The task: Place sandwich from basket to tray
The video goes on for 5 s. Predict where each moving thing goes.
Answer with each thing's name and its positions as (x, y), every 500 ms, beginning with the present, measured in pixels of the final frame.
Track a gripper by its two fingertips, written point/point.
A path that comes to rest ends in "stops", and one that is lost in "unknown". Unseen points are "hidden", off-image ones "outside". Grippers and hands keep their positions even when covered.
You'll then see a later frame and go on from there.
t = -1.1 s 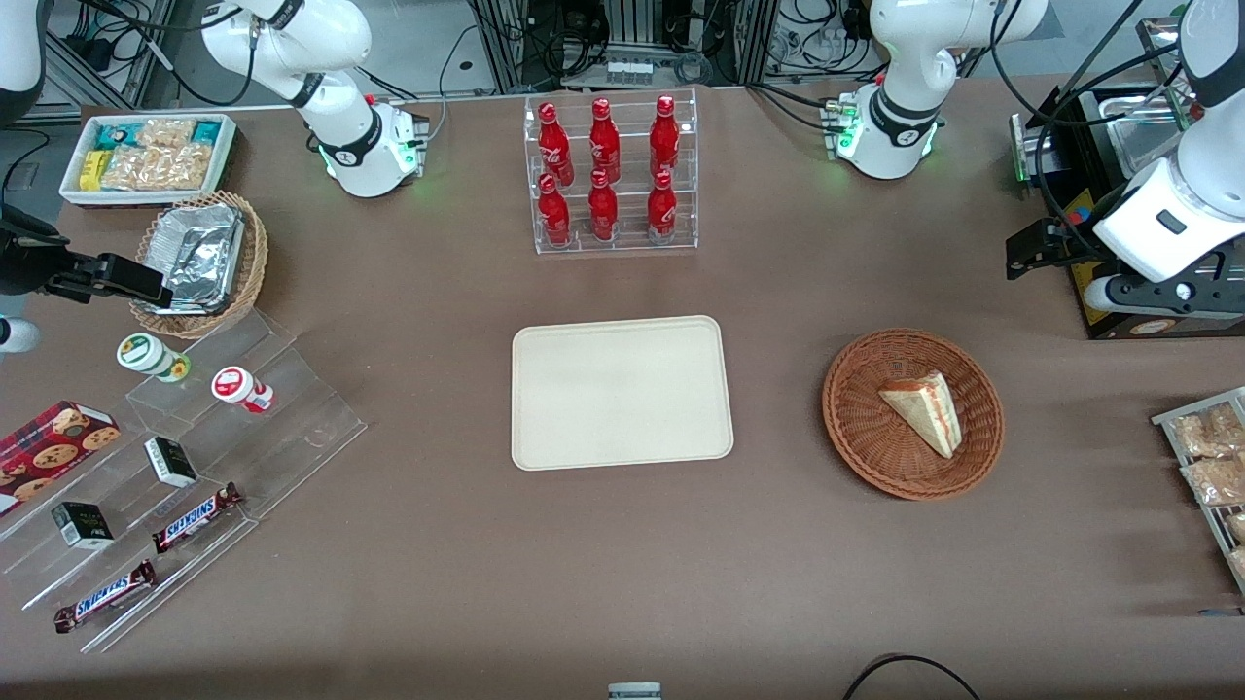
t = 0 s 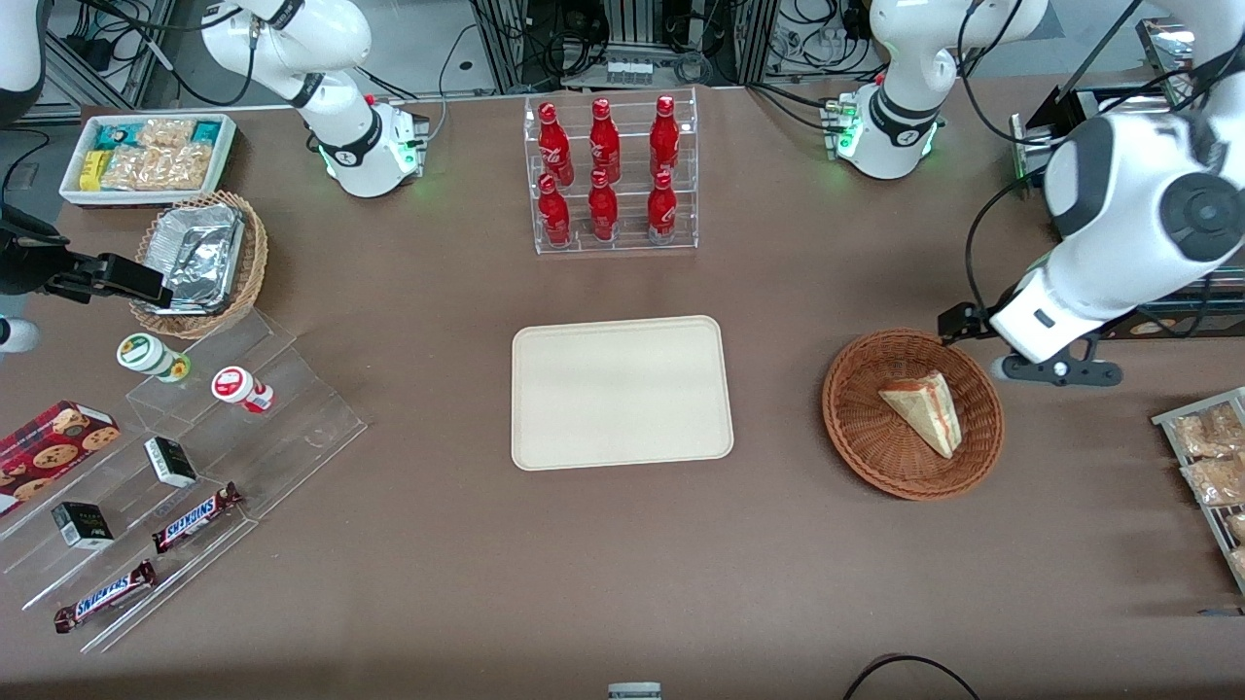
triangular sandwich: (926, 410) (926, 410) (926, 410) (926, 410) (926, 410) (926, 410) (923, 409) (897, 405) (792, 406) (693, 395) (646, 386)
gripper: (948, 339)/(1013, 344) (921, 367)/(980, 370) (924, 394)/(968, 368) (924, 412)/(957, 376) (915, 414)/(948, 377) (909, 412)/(941, 377) (914, 405)/(929, 388) (891, 389)/(902, 381) (783, 380)/(792, 377) (690, 367)/(699, 366) (640, 357)/(649, 356)

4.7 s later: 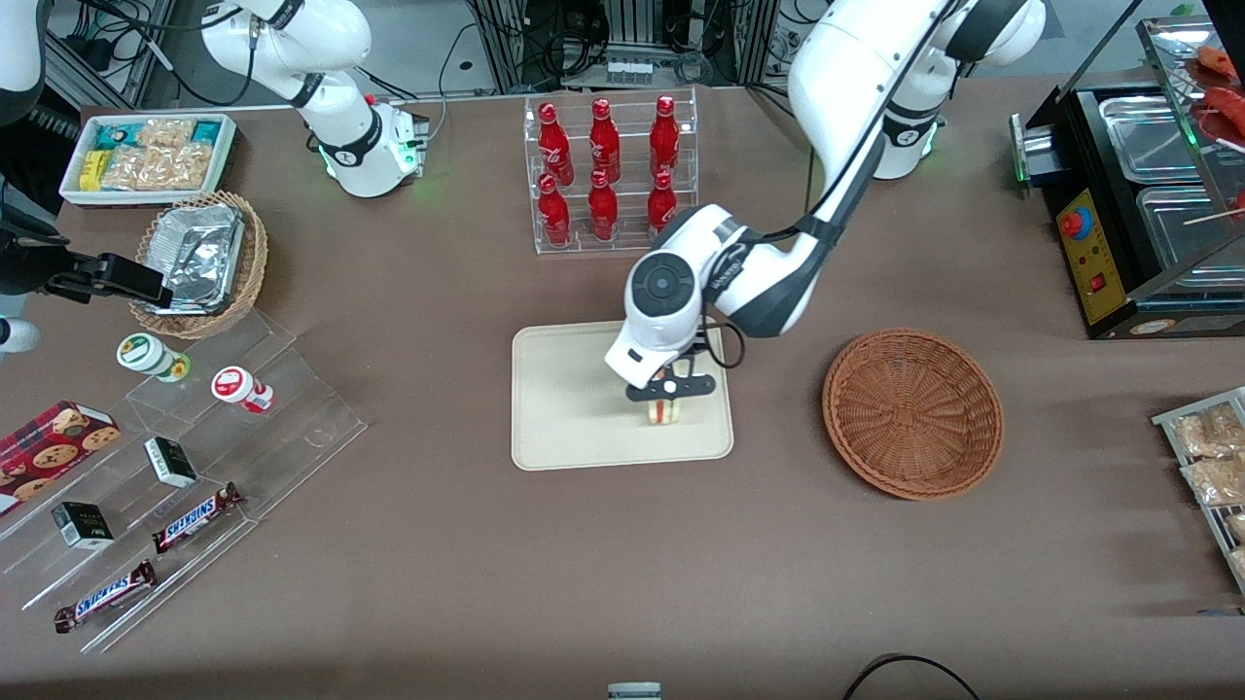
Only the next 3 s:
triangular sandwich: (661, 387) (634, 385) stops
gripper: (660, 360)/(669, 359) (632, 360)/(640, 359) (623, 370)/(631, 368) (611, 374)/(644, 366) (593, 368)/(647, 358) (687, 366)/(749, 367) (821, 362)/(886, 373)

